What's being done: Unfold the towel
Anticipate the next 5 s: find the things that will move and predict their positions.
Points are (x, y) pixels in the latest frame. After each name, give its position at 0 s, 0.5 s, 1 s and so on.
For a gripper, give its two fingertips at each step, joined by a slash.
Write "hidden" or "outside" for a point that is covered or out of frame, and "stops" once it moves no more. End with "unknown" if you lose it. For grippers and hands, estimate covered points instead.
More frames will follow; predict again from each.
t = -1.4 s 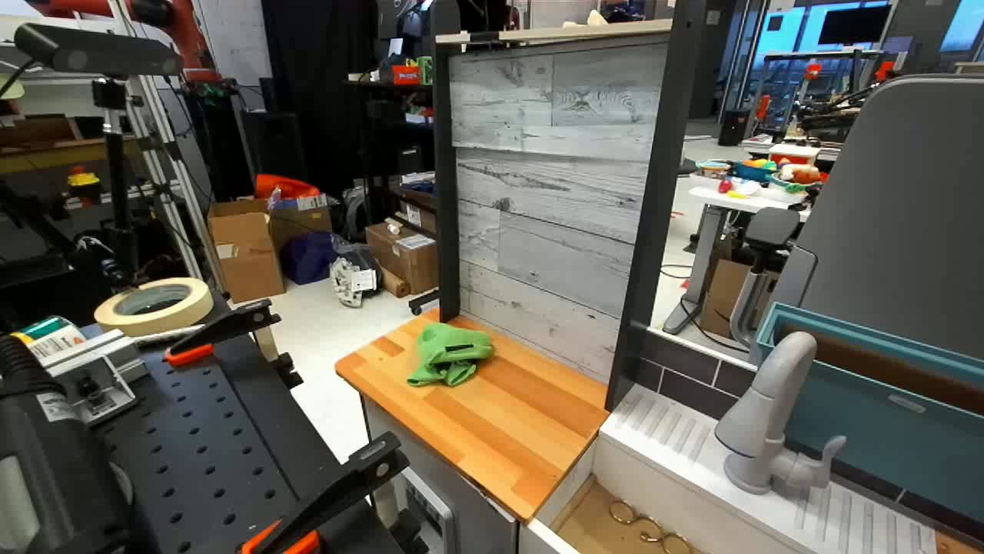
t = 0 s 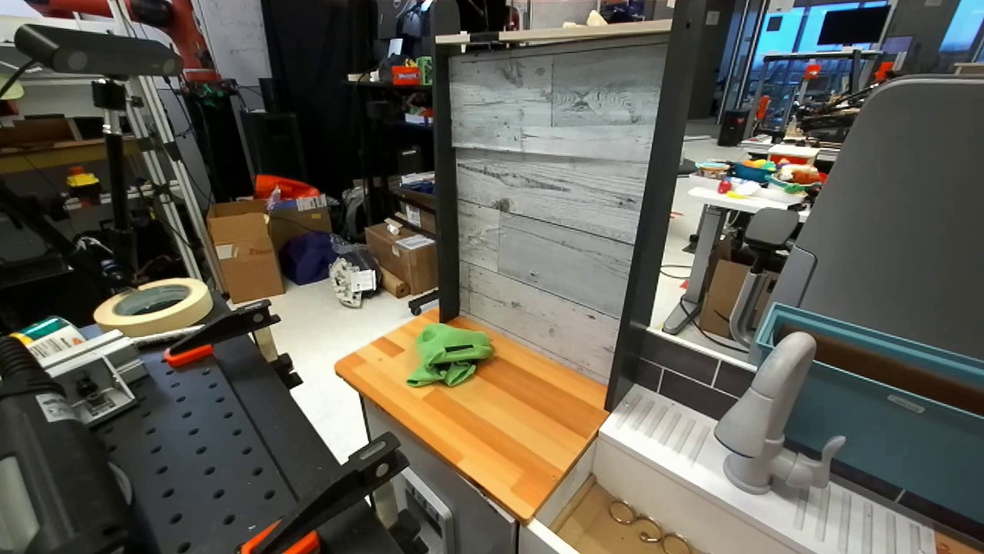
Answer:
green towel: (449, 354) (449, 354) (449, 354) (449, 354) (449, 354) (449, 354) (449, 354) (456, 358) (459, 359) (464, 366) (475, 371)
gripper: outside/(338, 8) (414, 181)/(357, 177) (420, 159)/(362, 159) (438, 254)/(386, 251) (452, 336)/(410, 320) (455, 362)/(421, 342) (458, 361)/(426, 342) (458, 366)/(437, 352) (459, 366)/(440, 354) (454, 365)/(453, 365) (467, 372)/(466, 372)

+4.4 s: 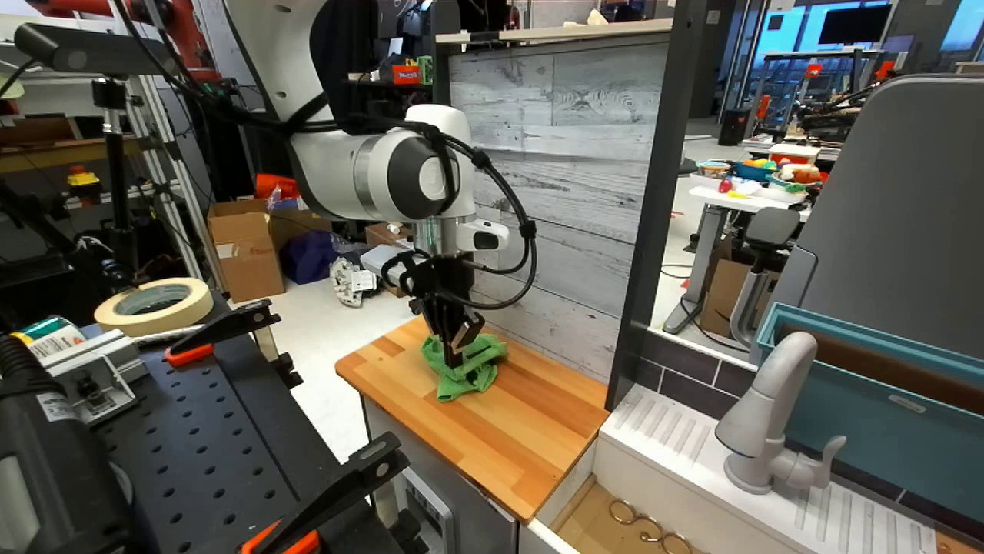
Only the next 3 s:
green towel: (463, 365) (470, 369) (500, 380) (483, 356) (461, 358) (453, 359) (447, 360)
gripper: (455, 366)/(451, 363) (461, 370)/(460, 370) (490, 361)/(490, 361) (470, 303)/(470, 302) (438, 315)/(437, 315) (432, 344)/(431, 343) (420, 333)/(416, 333)

